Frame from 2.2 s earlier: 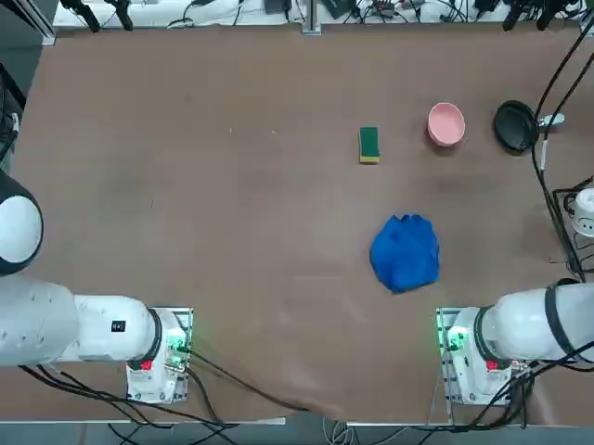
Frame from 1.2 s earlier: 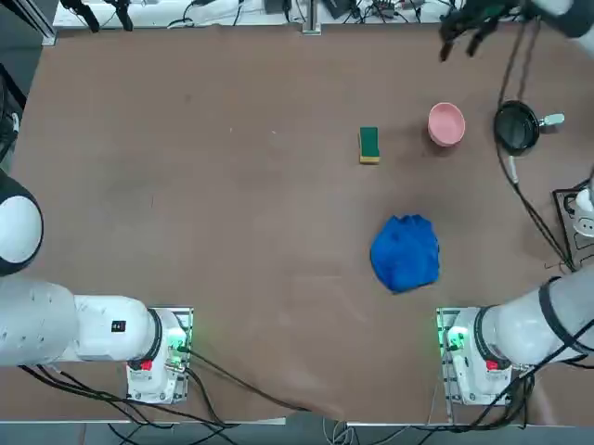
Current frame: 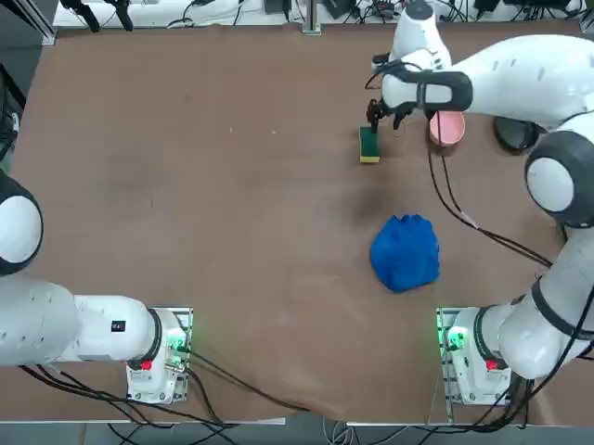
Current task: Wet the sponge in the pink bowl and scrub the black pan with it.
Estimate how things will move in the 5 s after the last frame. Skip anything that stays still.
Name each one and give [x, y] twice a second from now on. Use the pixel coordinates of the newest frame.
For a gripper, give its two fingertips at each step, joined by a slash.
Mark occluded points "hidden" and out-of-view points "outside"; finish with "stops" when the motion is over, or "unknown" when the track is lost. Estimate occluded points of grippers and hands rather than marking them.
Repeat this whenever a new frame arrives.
green and yellow sponge: [369, 146] [369, 146] [369, 146] [369, 146] [369, 146] [369, 146] [378, 137] [404, 120] [439, 114] [456, 118] [453, 123]
right gripper: [374, 131]/[395, 129] [366, 139]/[387, 137] [362, 141]/[383, 140] [359, 145]/[380, 144] [358, 148]/[379, 147] [361, 147]/[377, 146] [371, 139]/[384, 138] [398, 121]/[410, 119] [432, 117]/[444, 114] [448, 120]/[460, 116] [445, 126]/[457, 121]

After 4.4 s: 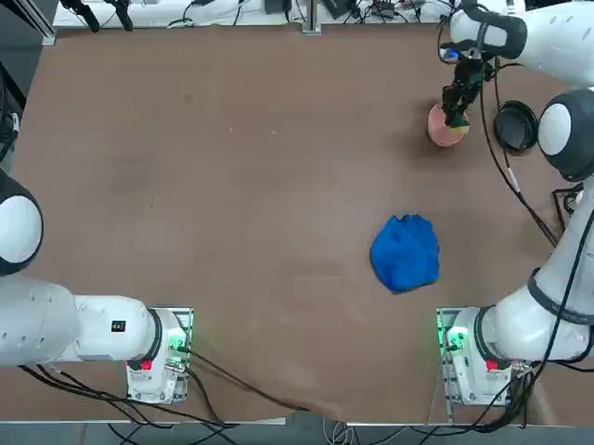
green and yellow sponge: [457, 116] [455, 122] [449, 126] [447, 128] [449, 126] [453, 119] [456, 113] [456, 114] [456, 115] [474, 115] [499, 115]
right gripper: [448, 119]/[460, 115] [446, 125]/[459, 121] [442, 128]/[454, 124] [440, 130]/[452, 126] [442, 127]/[454, 124] [445, 121]/[457, 117] [447, 116]/[459, 112] [447, 117]/[459, 112] [447, 118]/[459, 113] [466, 116]/[478, 113] [491, 115]/[503, 113]

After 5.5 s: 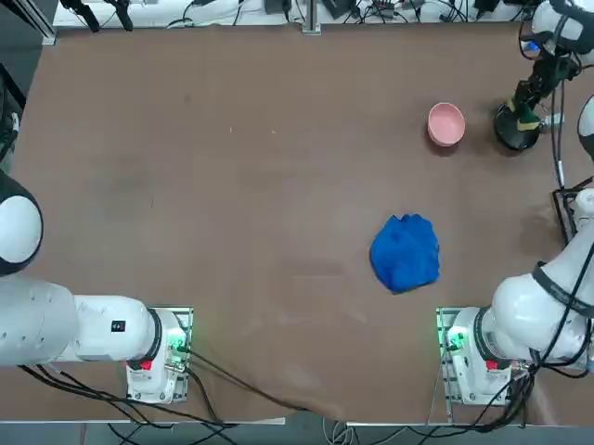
green and yellow sponge: [523, 115] [525, 125] [525, 129] [521, 127] [515, 125] [514, 130] [521, 132] [524, 130] [524, 124] [516, 122] [517, 130]
right gripper: [516, 113]/[528, 112] [518, 124]/[530, 123] [518, 127]/[530, 127] [514, 125]/[526, 124] [508, 124]/[520, 122] [507, 129]/[519, 126] [514, 131]/[526, 129] [517, 129]/[529, 127] [517, 122]/[529, 121] [508, 121]/[520, 119] [509, 130]/[521, 126]

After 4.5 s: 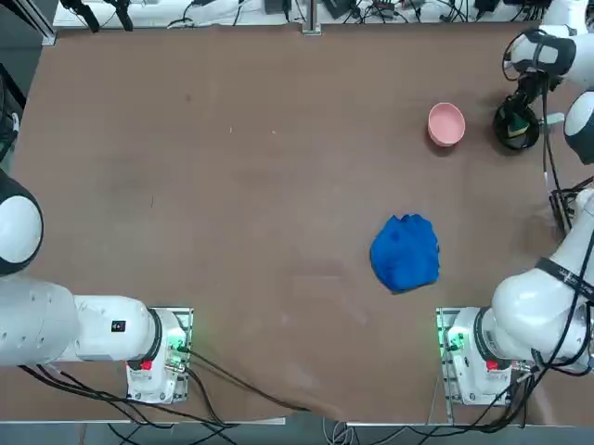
green and yellow sponge: [516, 122] [517, 130] [519, 129] [523, 126] [523, 124] [513, 125] [521, 131] [525, 102] [498, 81] [445, 87] [392, 108]
right gripper: [508, 121]/[520, 119] [509, 130]/[521, 126] [512, 129]/[524, 125] [515, 125]/[527, 122] [515, 123]/[527, 120] [505, 124]/[517, 121] [513, 130]/[525, 127] [517, 101]/[529, 97] [490, 81]/[502, 77] [439, 89]/[451, 85] [385, 109]/[398, 108]

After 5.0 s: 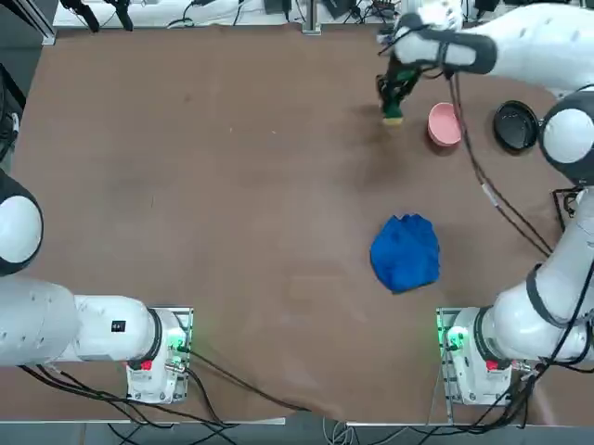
green and yellow sponge: [392, 108] [374, 124] [374, 129] stops
right gripper: [385, 109]/[398, 108] [368, 124]/[381, 122] [368, 128]/[381, 127] [367, 132]/[381, 131] [364, 133]/[384, 131] [366, 118]/[387, 115] [381, 92]/[405, 87] [413, 60]/[439, 54] [447, 38]/[475, 30] [464, 27]/[493, 19] outside

